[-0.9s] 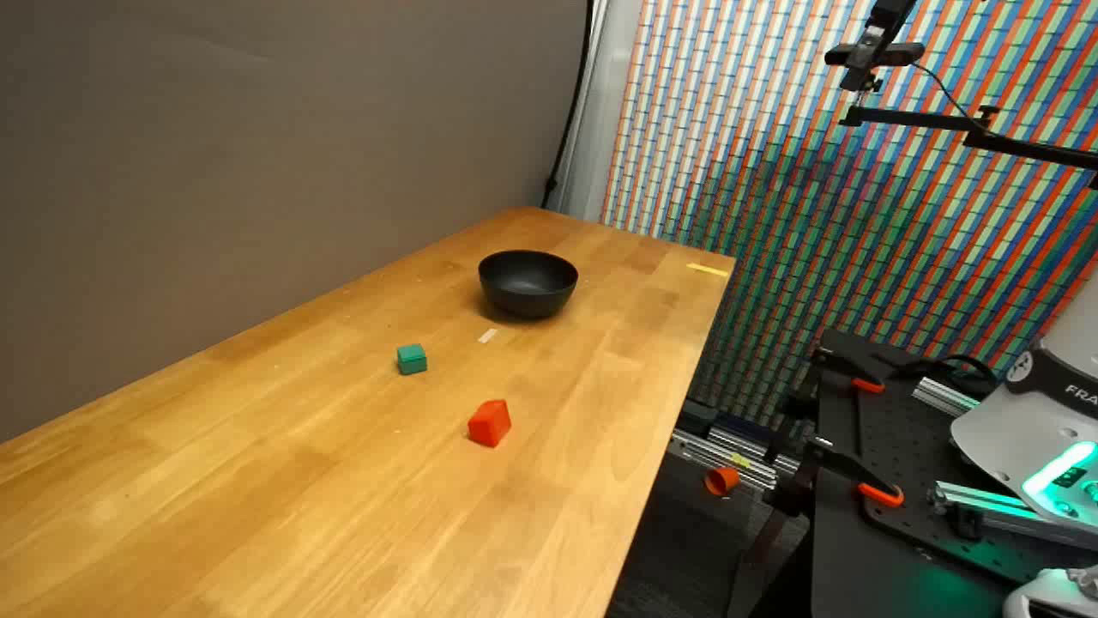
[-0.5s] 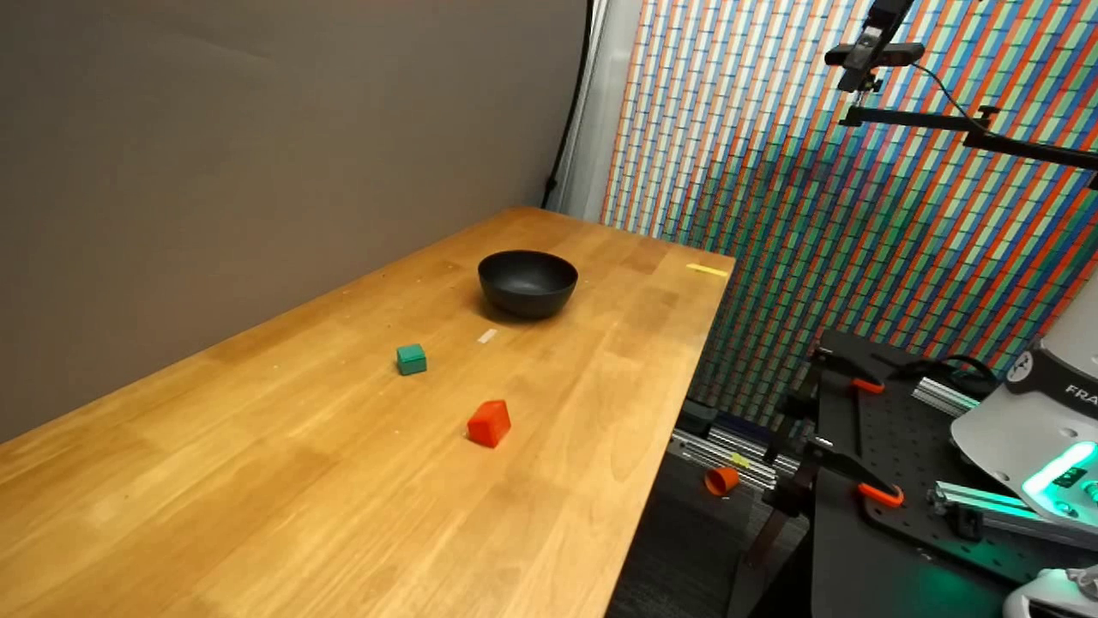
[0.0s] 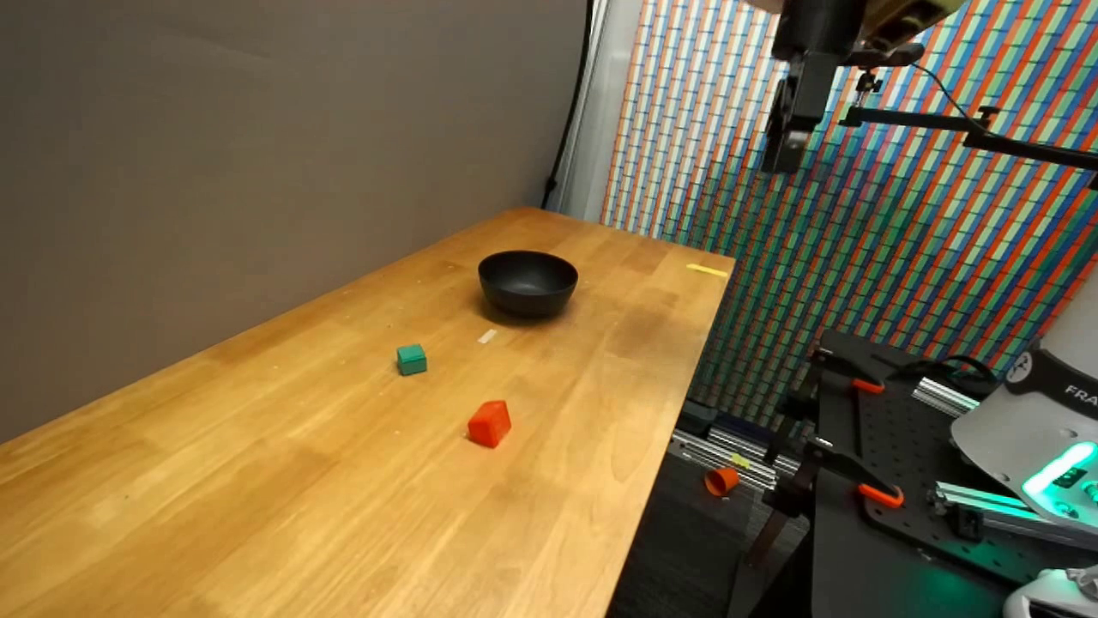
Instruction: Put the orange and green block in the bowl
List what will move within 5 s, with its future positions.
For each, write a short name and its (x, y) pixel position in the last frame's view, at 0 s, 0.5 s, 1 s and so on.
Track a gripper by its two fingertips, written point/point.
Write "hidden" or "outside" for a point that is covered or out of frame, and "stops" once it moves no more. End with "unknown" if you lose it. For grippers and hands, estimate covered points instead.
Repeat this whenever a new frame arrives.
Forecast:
orange block: (489, 422) (489, 422) (489, 422) (474, 422) (453, 419) (453, 419) (452, 418) (453, 417) (454, 414) (470, 397) (499, 347)
gripper: (770, 170)/(784, 171) (679, 284)/(696, 310) (563, 343)/(562, 388) (513, 386)/(500, 435) (505, 376)/(484, 423) (491, 361)/(464, 406) (498, 368)/(467, 411) (495, 387)/(460, 428) (478, 387)/(439, 424) (472, 397)/(451, 417) (505, 329)/(489, 345)

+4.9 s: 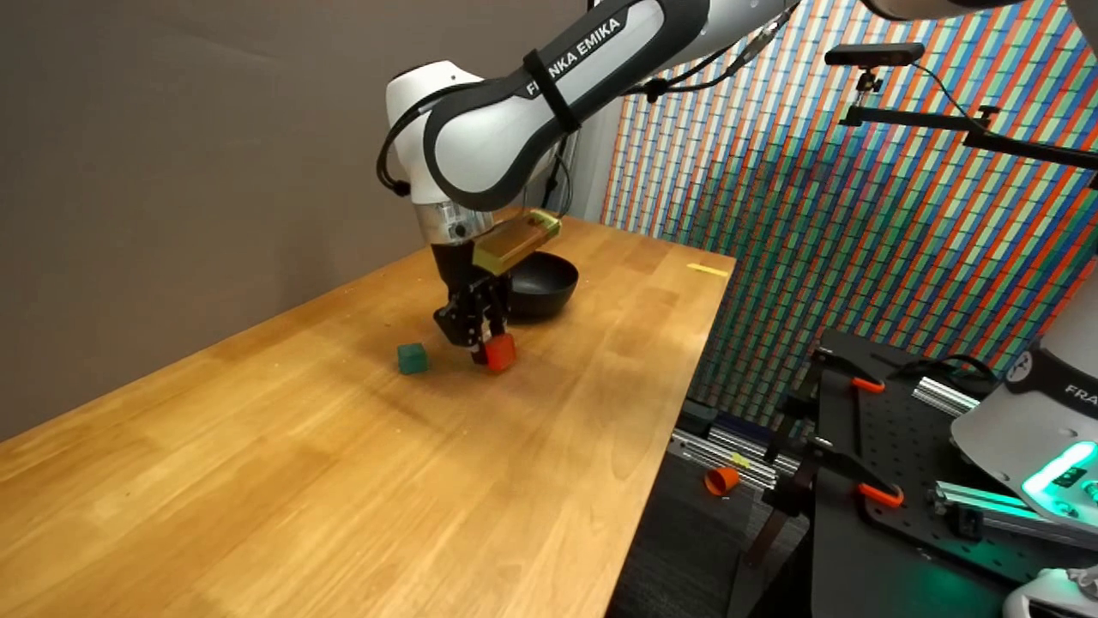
orange block: (498, 352) (512, 313) (526, 273) (529, 263) (525, 273) stops
green block: (412, 359) (412, 359) (412, 359) (412, 359) (412, 359) (412, 359) (412, 359) (412, 359) (413, 357) (418, 347) (444, 283)
gripper: (500, 345)/(483, 361) (521, 259)/(505, 275) (528, 226)/(513, 243) (537, 223)/(510, 255) (508, 280)/(479, 310) (473, 333)/(454, 367) (444, 346)/(443, 380) (424, 330)/(433, 367) (410, 341)/(417, 373) (418, 344)/(421, 359) (448, 281)/(445, 296)

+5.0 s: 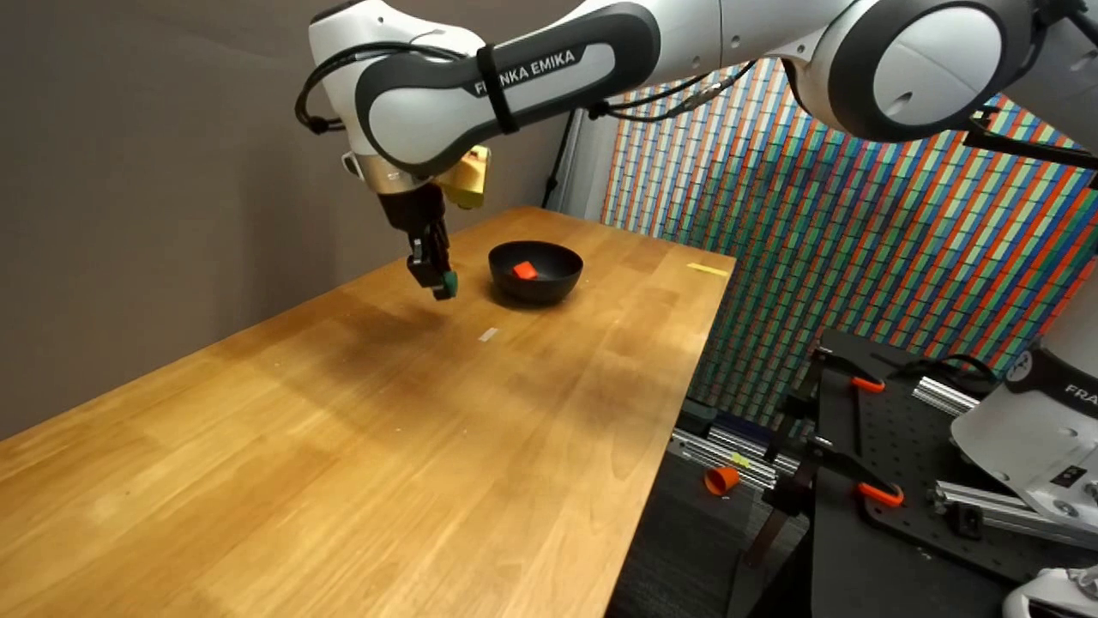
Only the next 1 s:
green block: (444, 283) (489, 225) (530, 255)
gripper: (448, 281)/(445, 296) (494, 220)/(486, 234) (545, 231)/(535, 243)

